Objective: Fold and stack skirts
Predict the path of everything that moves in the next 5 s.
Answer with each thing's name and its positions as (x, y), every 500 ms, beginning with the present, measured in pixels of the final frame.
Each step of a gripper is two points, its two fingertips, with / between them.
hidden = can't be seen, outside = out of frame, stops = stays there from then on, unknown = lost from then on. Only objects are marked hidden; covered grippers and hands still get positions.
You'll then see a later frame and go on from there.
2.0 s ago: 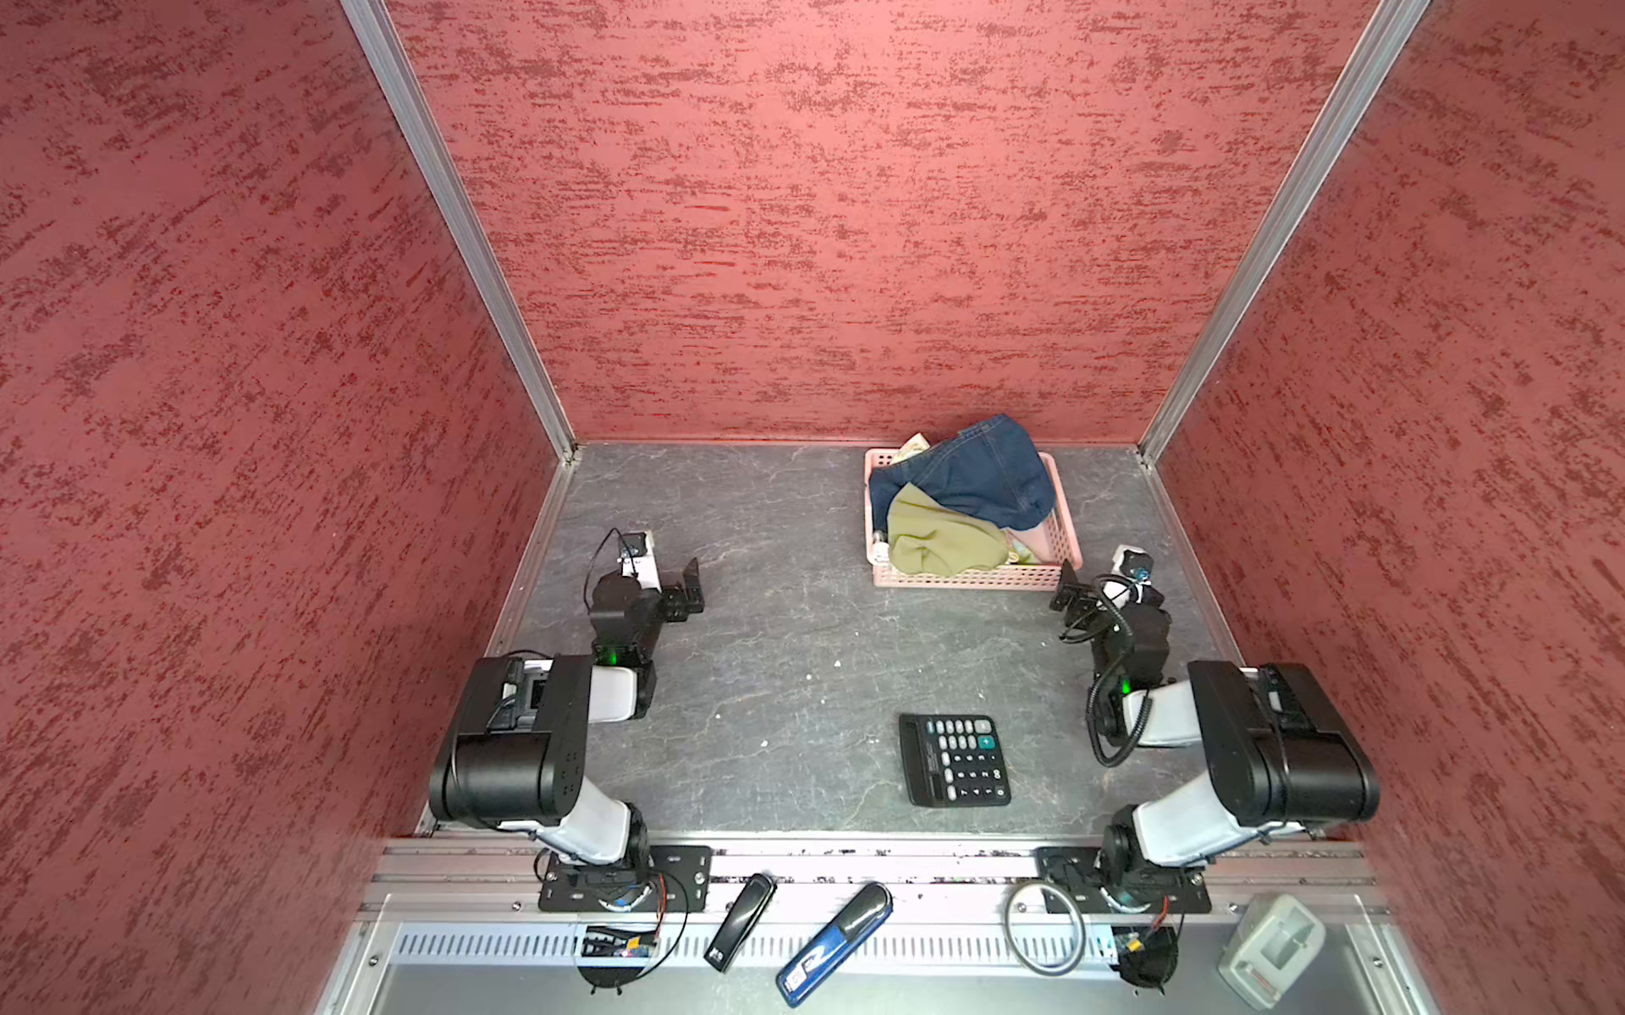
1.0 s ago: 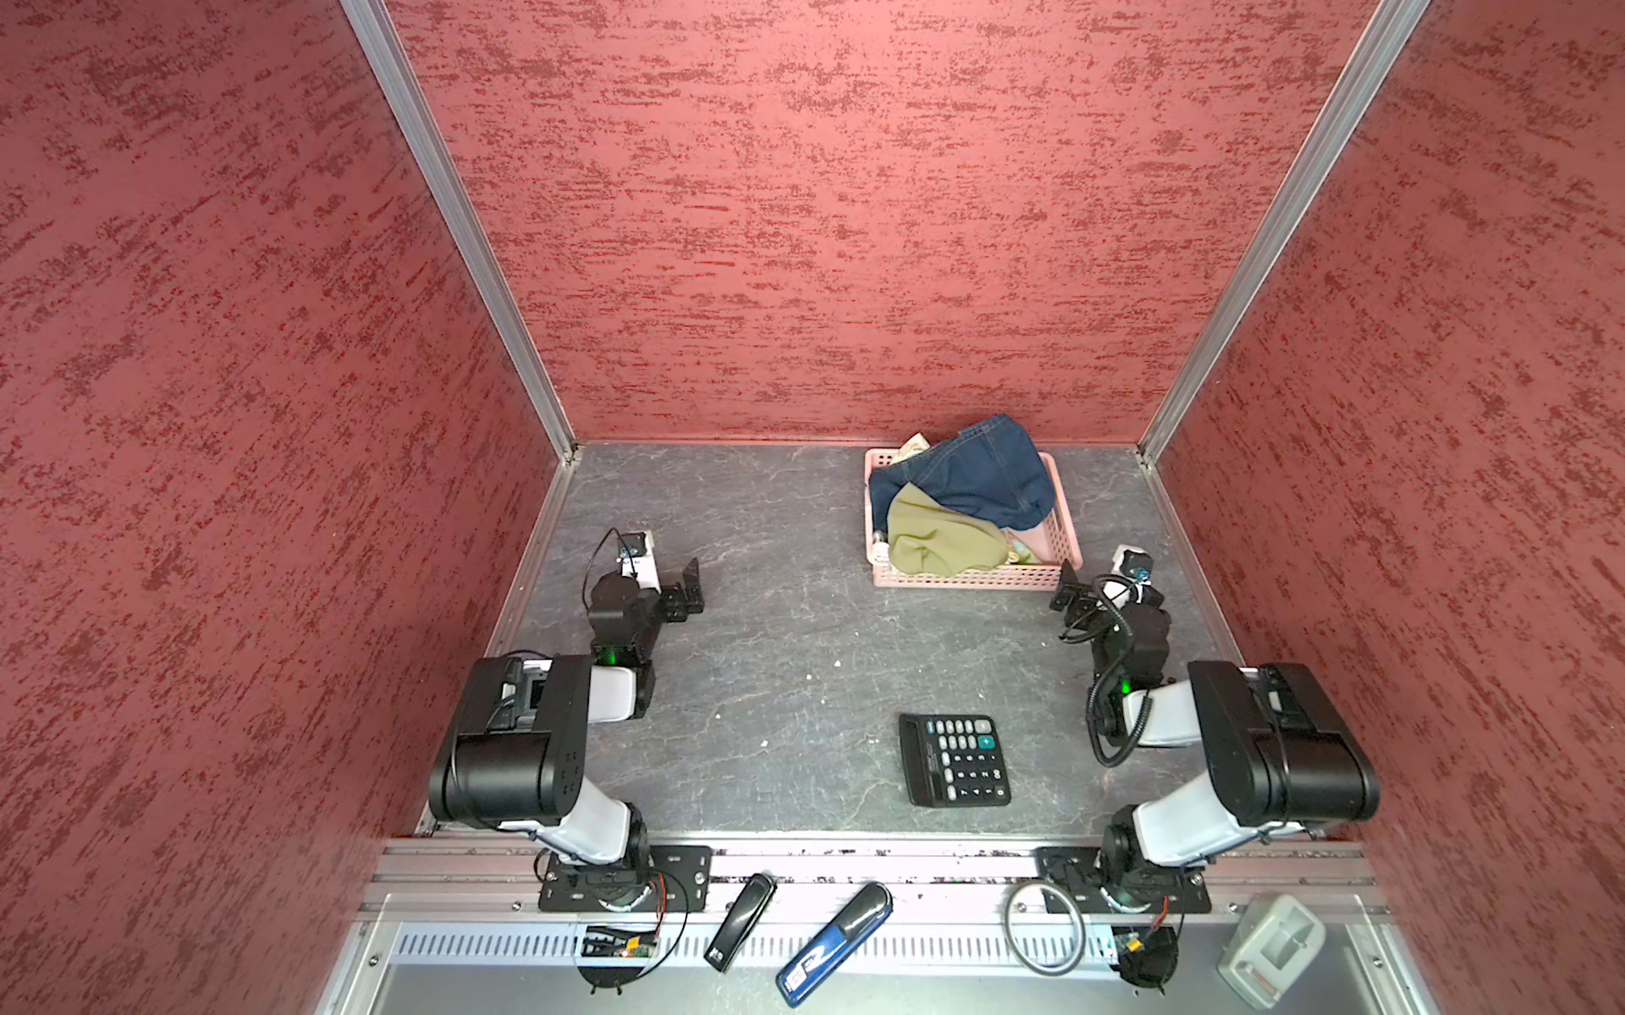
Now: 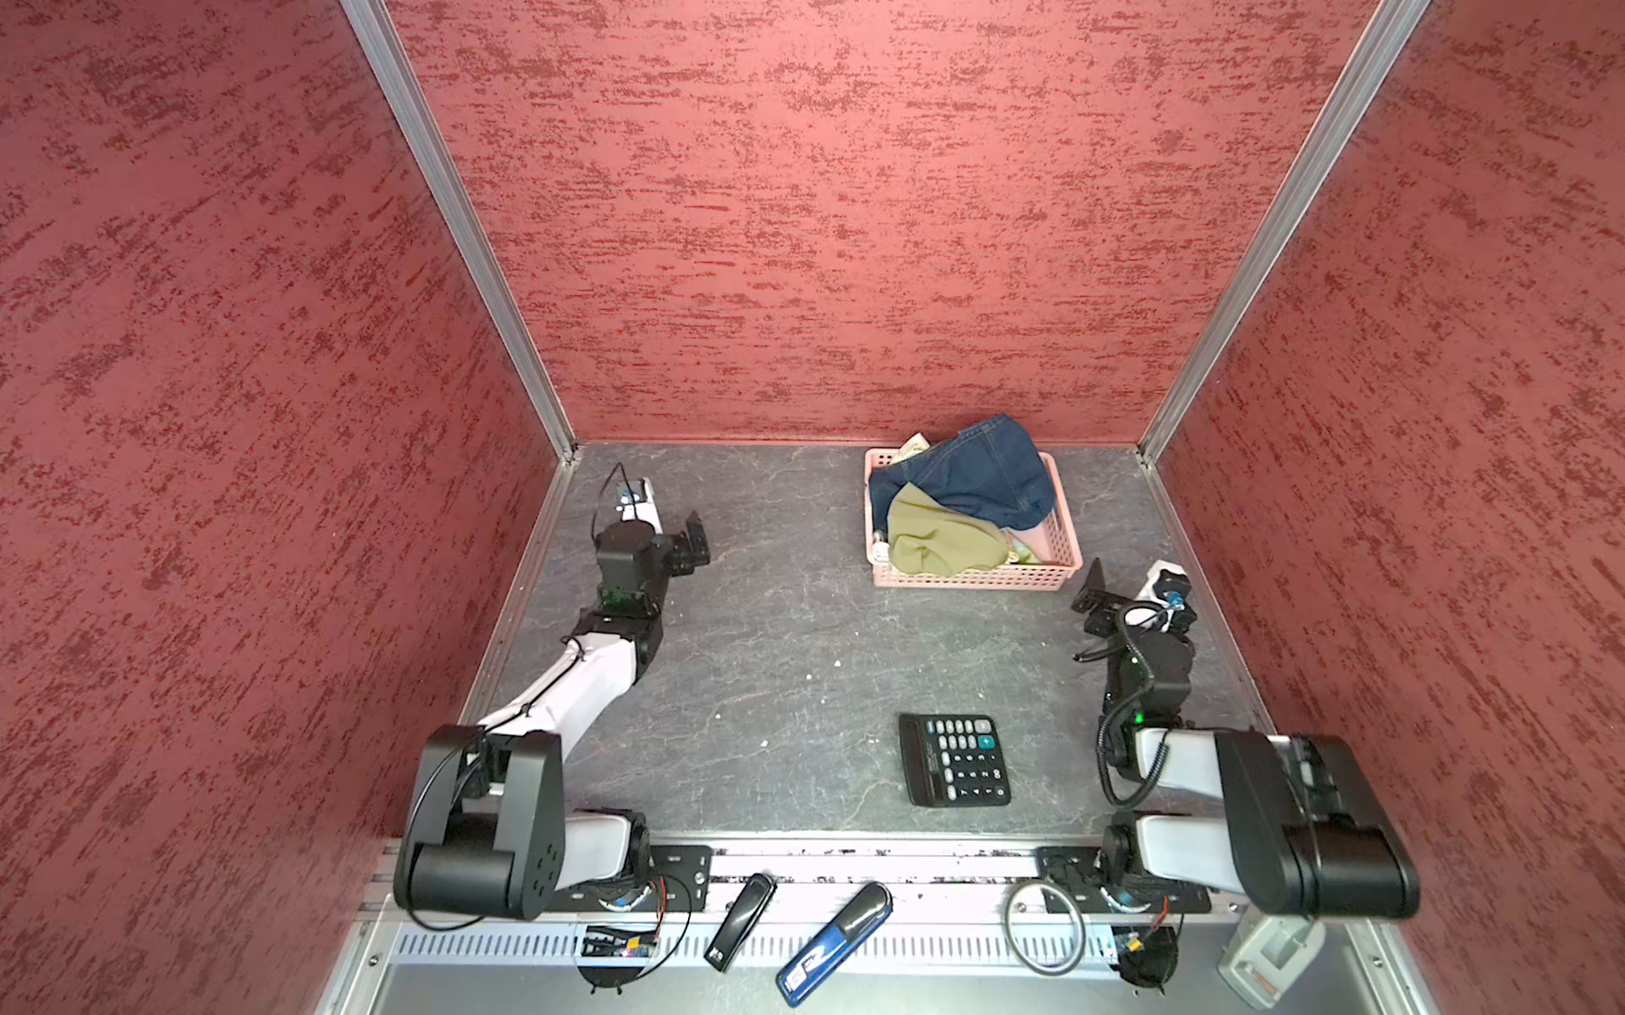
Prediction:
olive green skirt: (950, 533) (950, 533) (950, 533) (940, 523) (940, 476) (1011, 428) (1141, 388) (1067, 372) (864, 445) (828, 499) (814, 549)
pink plastic basket: (972, 523) (972, 523) (972, 523) (972, 523) (972, 523) (989, 518) (1026, 508) (1050, 503) stops
blue denim skirt: (972, 475) (972, 475) (972, 475) (974, 473) (978, 482) (991, 490) (1019, 473) (1032, 479) (1033, 480) (1038, 473) (1043, 465)
pastel patterned garment: (970, 515) (970, 515) (970, 515) (970, 515) (970, 515) (986, 512) (1021, 505) (1047, 500) stops
robot's left gripper: (631, 523)/(694, 514) (715, 512)/(773, 504) (810, 576)/(858, 570) (846, 561)/(886, 547) (862, 541)/(898, 524) (873, 540)/(906, 525) (938, 527)/(972, 516) (897, 528)/(932, 513) (699, 532)/(735, 500) (687, 579)/(733, 554) (729, 654)/(777, 649)
robot's right gripper: (1099, 561)/(1163, 582) (1109, 481)/(1167, 506) (972, 517)/(1016, 521) (961, 537)/(961, 537) (969, 413)/(970, 413) (1135, 262)/(1137, 262) (1184, 256)/(1185, 256) (1114, 279)/(1115, 280) (875, 345)/(876, 345) (871, 498)/(910, 499) (913, 503)/(952, 503)

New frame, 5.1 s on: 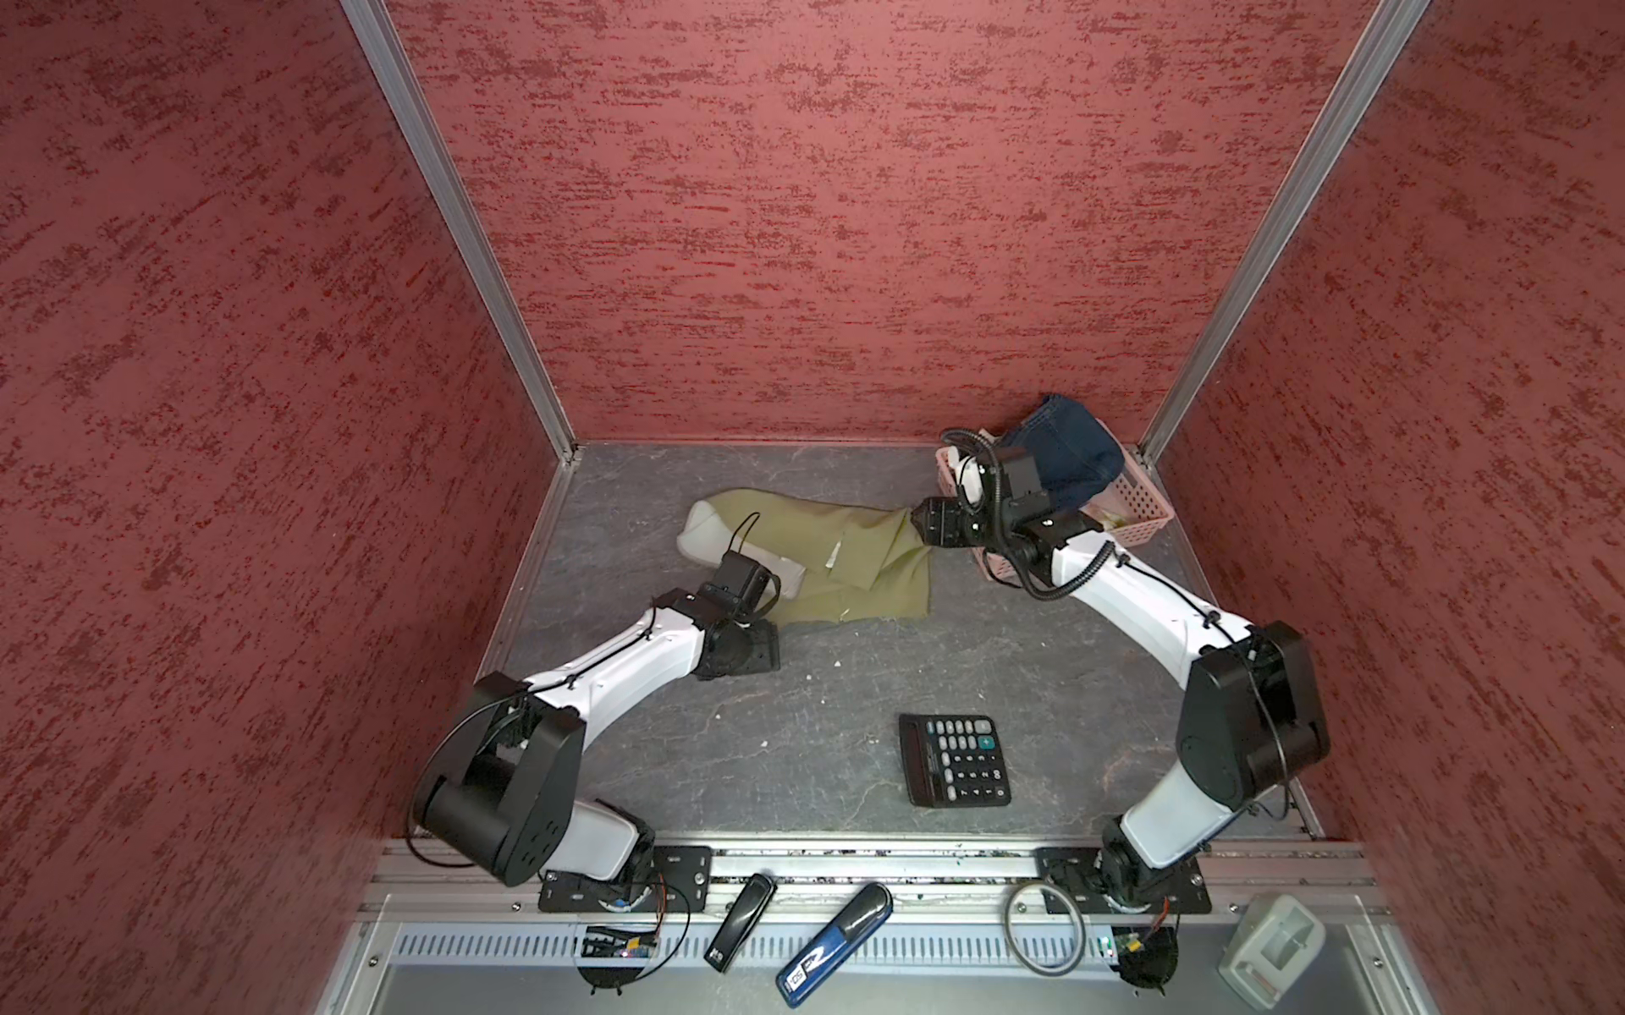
olive green skirt: (812, 556) (812, 556) (812, 556) (812, 556) (812, 551) (832, 513) (815, 512) (773, 548) (766, 586) (776, 581) (782, 568)
robot's left gripper: (726, 662)/(770, 656) (734, 641)/(765, 617) (755, 618)/(756, 617) (754, 621)/(755, 620) (746, 581)/(747, 580) (712, 458)/(714, 457) (676, 393)/(677, 392) (692, 576)/(694, 575) (680, 694)/(705, 664) (645, 654)/(687, 618) (639, 588)/(679, 564)
robot's right gripper: (913, 519)/(951, 519) (912, 566)/(946, 568) (912, 587)/(943, 594) (906, 603)/(929, 615) (916, 571)/(917, 571) (953, 397)/(954, 397) (892, 321)/(892, 321) (903, 510)/(903, 510) (910, 623)/(911, 623) (929, 602)/(931, 602) (915, 538)/(916, 538)

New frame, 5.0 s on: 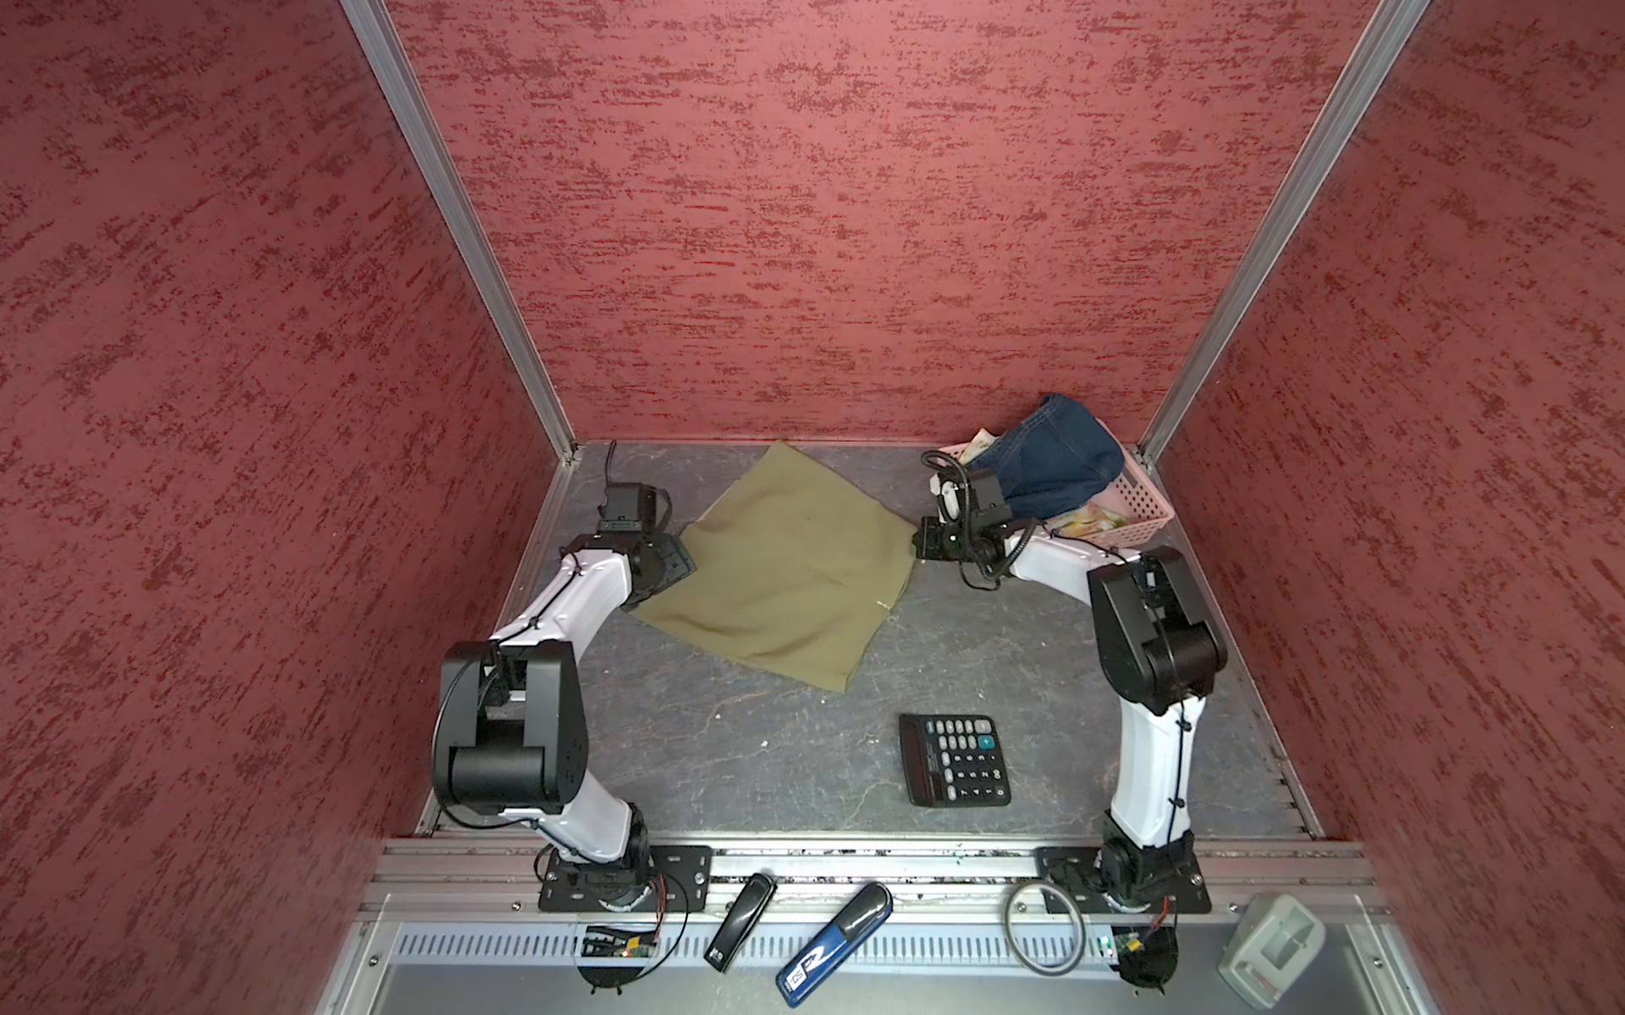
olive green skirt: (782, 568) (781, 563) (774, 563) (774, 563) (783, 580) (780, 598) stops
robot's left gripper: (639, 588)/(679, 564) (611, 637)/(639, 609) (610, 634)/(631, 608) (625, 612)/(626, 611) (646, 662)/(647, 661) (598, 680)/(636, 632) (655, 506)/(701, 487) (690, 481)/(732, 471) (685, 522)/(728, 511) (720, 608)/(767, 608) (738, 659)/(771, 659)
robot's right gripper: (915, 538)/(916, 538) (906, 523)/(907, 523) (905, 523)/(906, 523) (905, 523)/(906, 524) (896, 511)/(897, 511) (894, 542)/(895, 542) (883, 535)/(883, 535) (863, 546)/(864, 546) (877, 539)/(878, 538) stops

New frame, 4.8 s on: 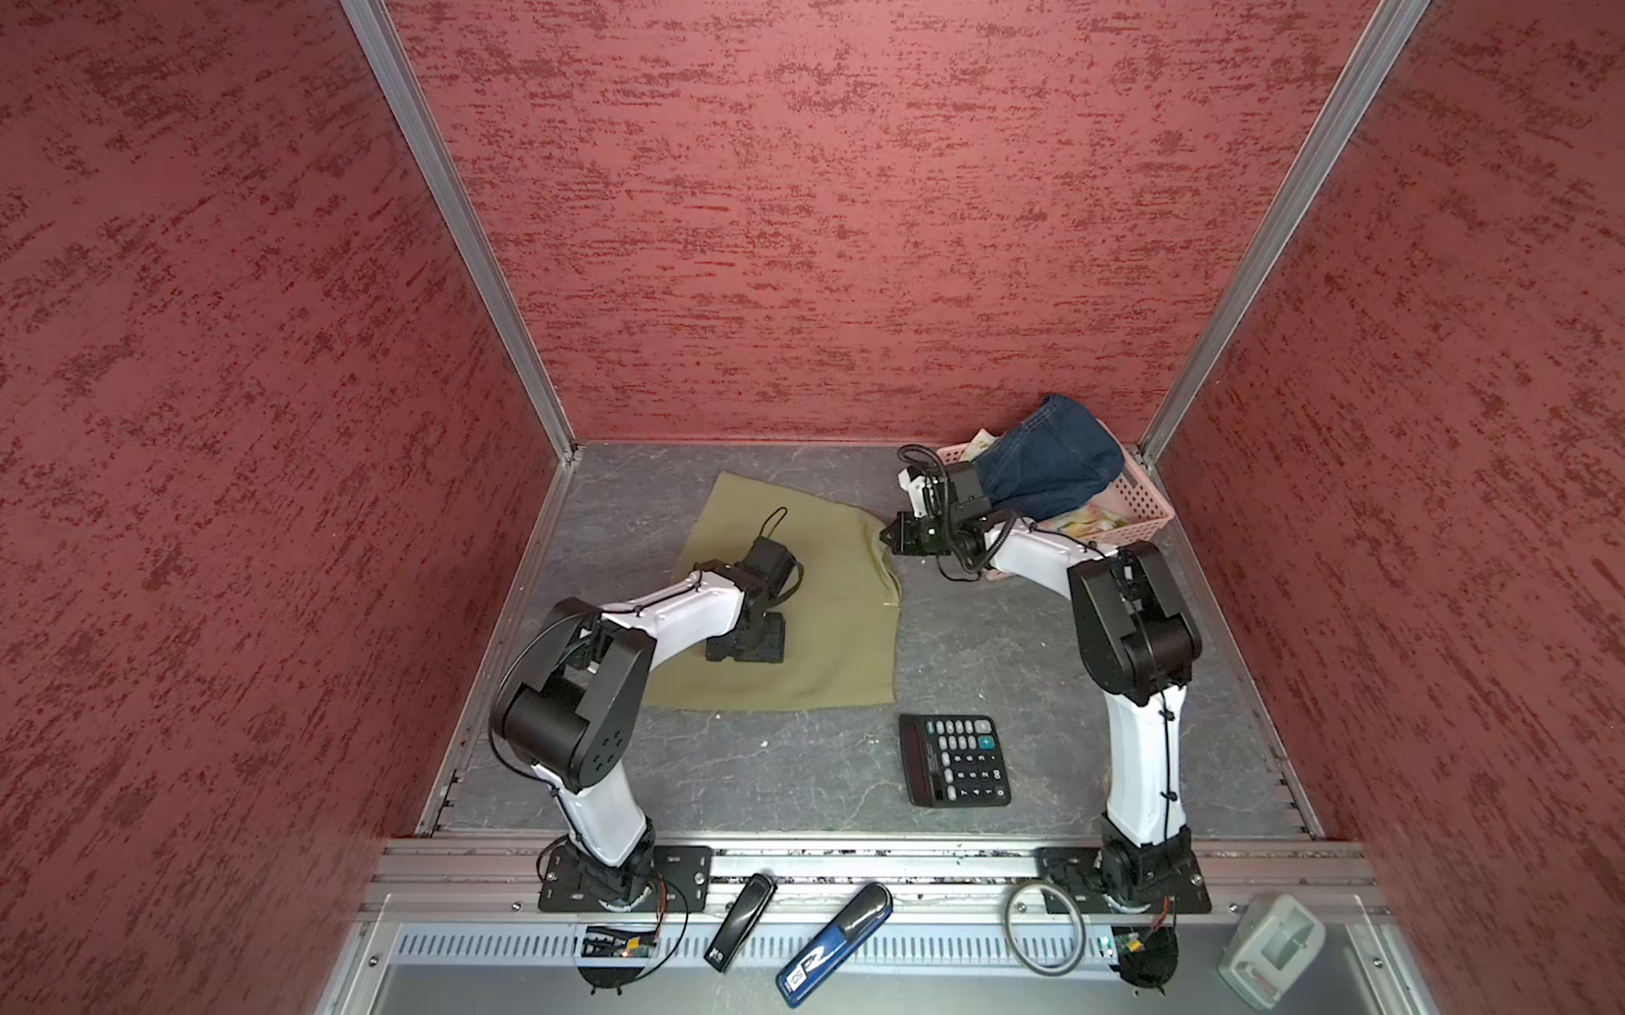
olive green skirt: (774, 601) (779, 624) (774, 650) (764, 658) (760, 660) (759, 658) (759, 657) (759, 657) (769, 630) (781, 598) (786, 608)
robot's left gripper: (729, 652)/(769, 654) (747, 682)/(779, 682) (737, 716)/(778, 712) (686, 579)/(735, 554) (676, 518)/(715, 503) (676, 515)/(709, 503) (674, 521)/(704, 511) (686, 517)/(687, 516) (683, 512)/(684, 512) (665, 485)/(666, 485) (657, 520)/(658, 520)
robot's right gripper: (884, 535)/(885, 535) (891, 549)/(891, 549) (891, 579)/(892, 579) (865, 574)/(866, 573) (855, 562)/(855, 561) (848, 568)/(849, 567) (843, 570)/(844, 570) (843, 570)/(844, 570) (839, 525)/(840, 525) (868, 491)/(869, 491) (885, 509)/(886, 509)

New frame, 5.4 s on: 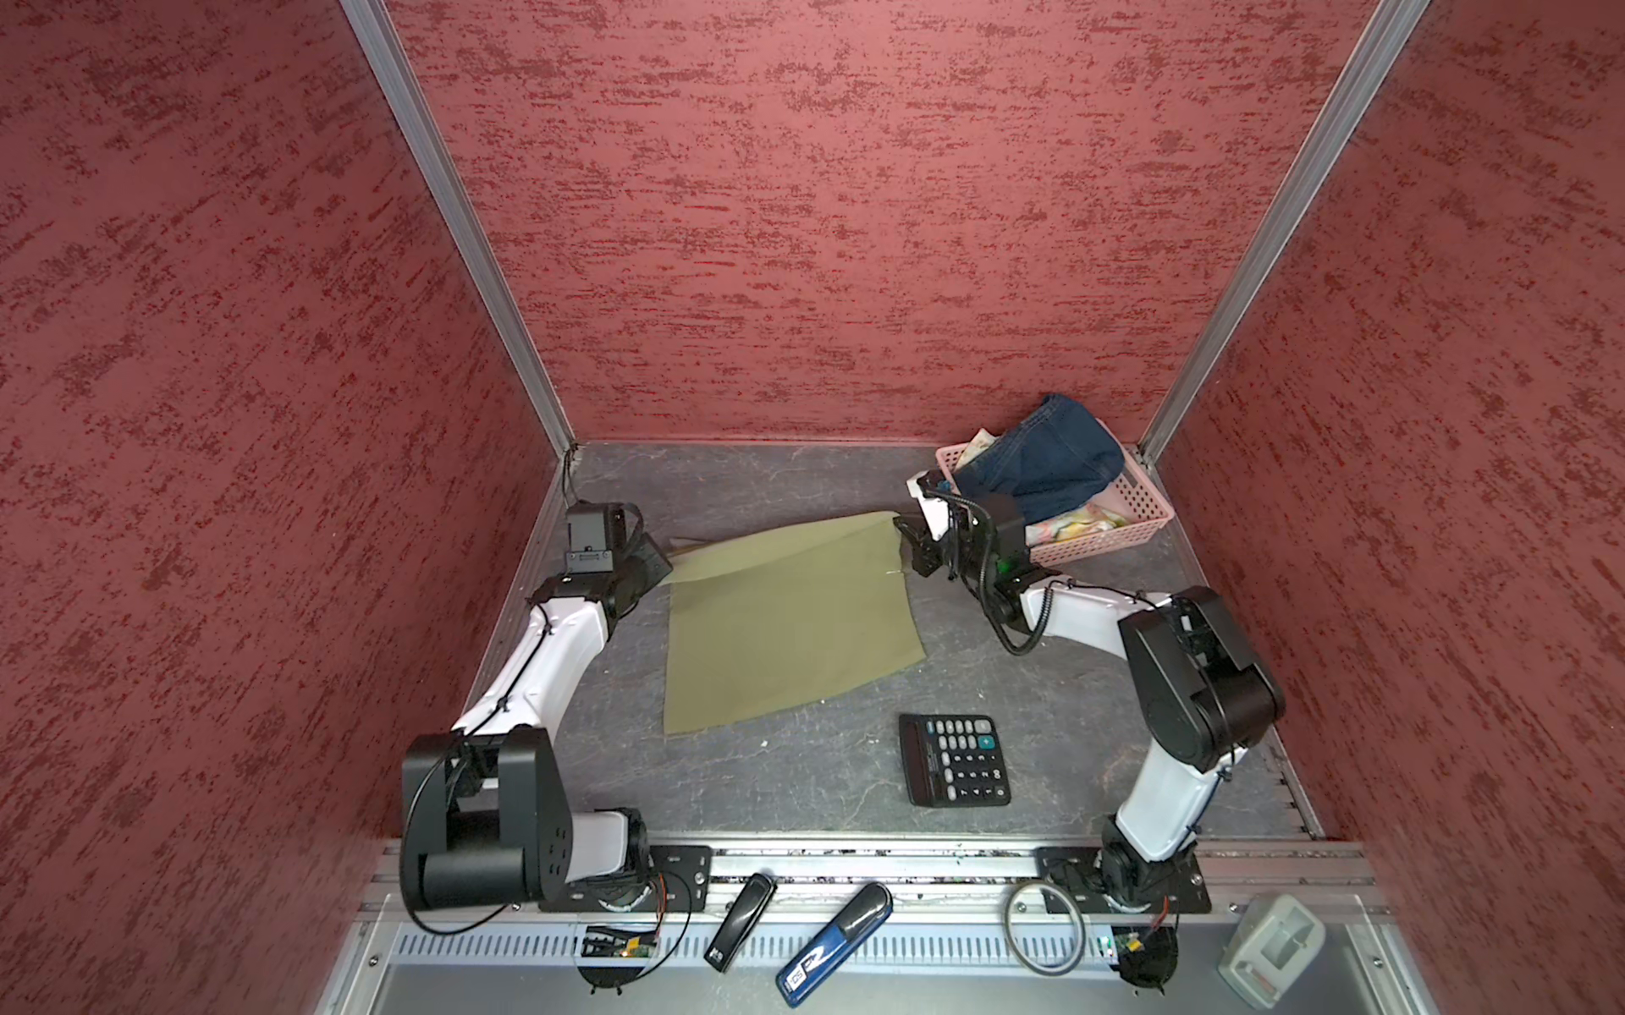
olive green skirt: (790, 619) (794, 630) (797, 641) (794, 646) (791, 647) (790, 645) (790, 641) (790, 636) (790, 596) (791, 569) (792, 568)
robot's left gripper: (649, 563)/(650, 563) (651, 592)/(652, 591) (656, 635)/(657, 634) (658, 664)/(659, 663) (642, 688)/(664, 661) (650, 685)/(673, 656) (660, 700)/(682, 676) (675, 698)/(679, 694) (684, 638)/(685, 637) (664, 600)/(689, 577) (665, 623)/(683, 604)
robot's right gripper: (898, 519)/(898, 518) (911, 534)/(912, 533) (914, 575)/(915, 574) (918, 615)/(940, 601) (911, 615)/(937, 611) (907, 649)/(928, 653) (904, 646)/(921, 651) (909, 644)/(910, 644) (900, 592)/(901, 592) (903, 552)/(920, 555) (907, 554)/(925, 557)

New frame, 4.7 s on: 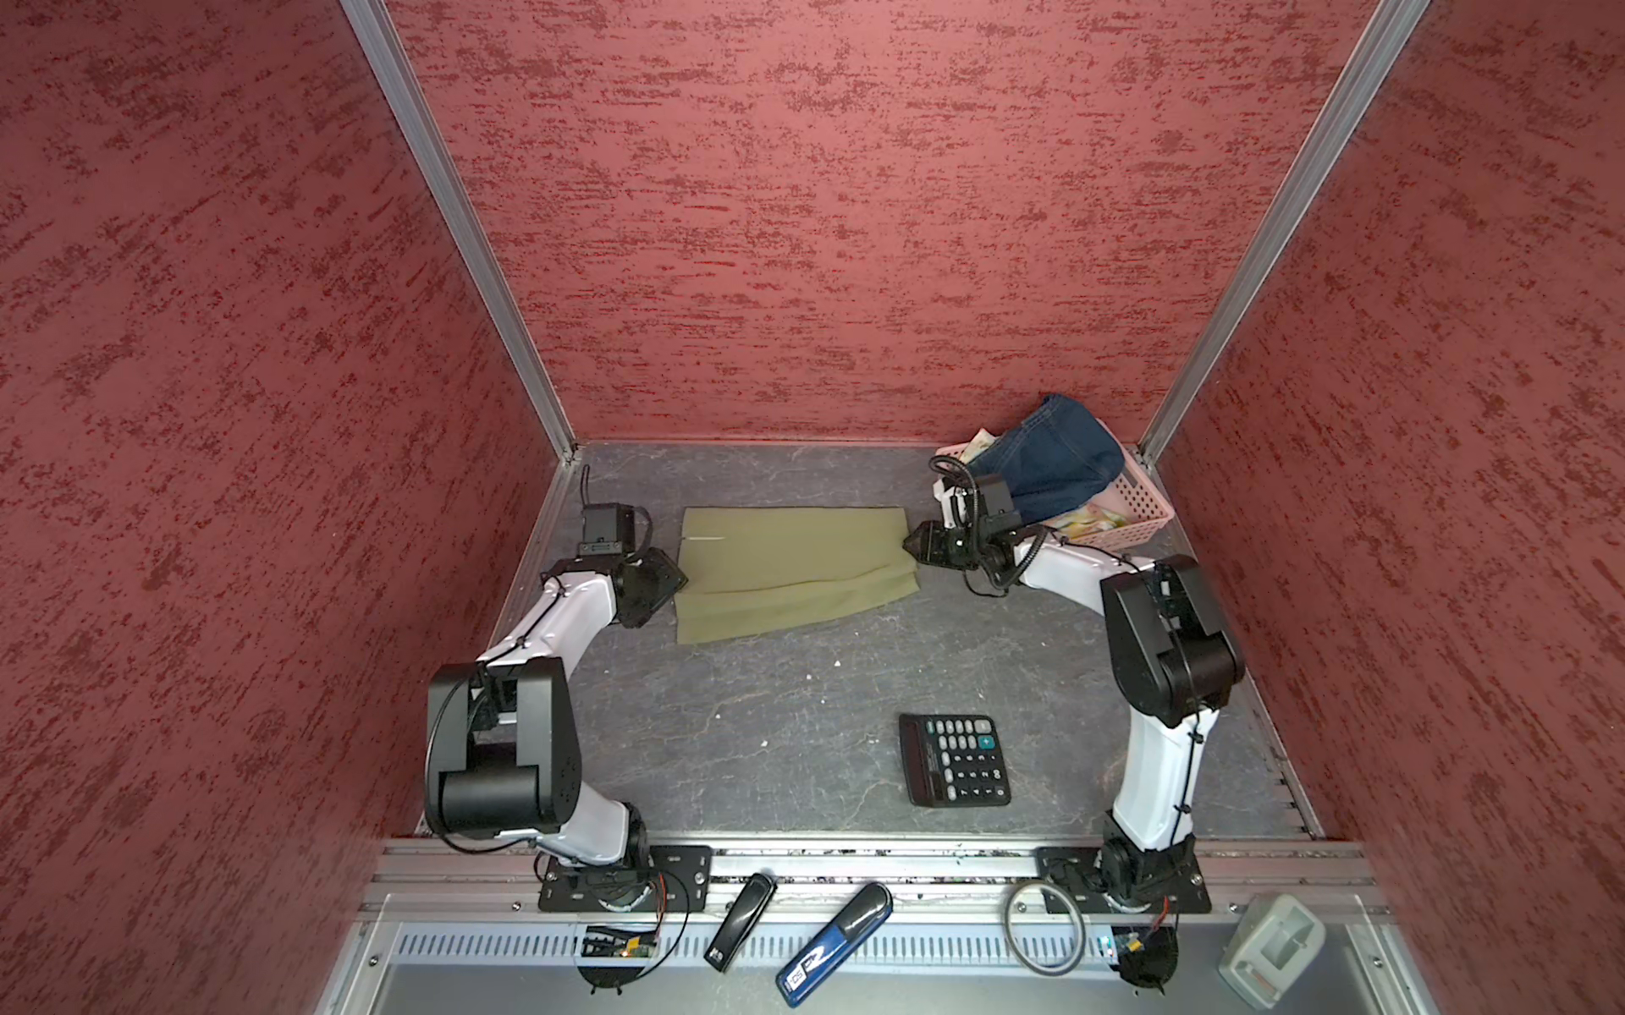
robot's left gripper: (656, 602)/(681, 578) (671, 611)/(684, 596) (682, 605)/(683, 604) (682, 603)/(683, 602) (685, 603)/(685, 602) (687, 603)/(687, 602) (678, 575)/(679, 575) (663, 558)/(664, 558) (666, 611)/(666, 610) (670, 642)/(671, 642) (647, 555)/(648, 554)
robot's right gripper: (905, 544)/(923, 547) (910, 562)/(928, 566) (910, 564)/(927, 567) (906, 559)/(920, 562) (909, 562)/(923, 565) (908, 560)/(910, 560) (907, 545)/(908, 545) (911, 519)/(912, 519) (910, 573)/(911, 573) (909, 610)/(910, 611) (907, 529)/(908, 529)

